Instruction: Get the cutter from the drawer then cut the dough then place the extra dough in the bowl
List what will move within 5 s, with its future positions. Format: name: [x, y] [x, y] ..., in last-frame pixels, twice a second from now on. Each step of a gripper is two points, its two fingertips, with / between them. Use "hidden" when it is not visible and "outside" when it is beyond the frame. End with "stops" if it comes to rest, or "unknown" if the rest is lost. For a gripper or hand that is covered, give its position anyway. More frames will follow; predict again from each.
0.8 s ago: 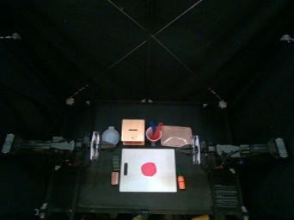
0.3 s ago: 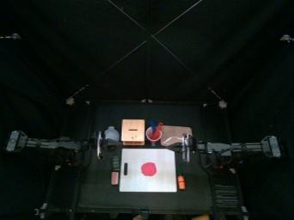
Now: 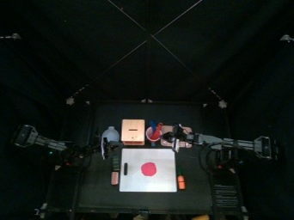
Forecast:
left gripper: [123, 144]/[123, 146] [128, 147]/[129, 148] [132, 148]/[133, 149] [131, 148]/[132, 149] [130, 146]/[133, 149] [129, 145]/[136, 148] [130, 144]/[136, 146] [131, 144]/[135, 146] [132, 144]/[134, 146] stops
right gripper: [160, 137]/[160, 136] [148, 137]/[148, 135] [137, 135]/[137, 134] [136, 134]/[136, 132] stops

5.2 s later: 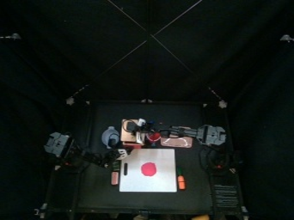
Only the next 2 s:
wooden drawer with red front: [132, 138] [132, 141] [132, 144] [132, 146] [132, 147]
left gripper: [131, 147]/[133, 149] [131, 150]/[133, 152] [131, 153]/[133, 154] [131, 155]/[133, 157] [131, 156]/[133, 158]

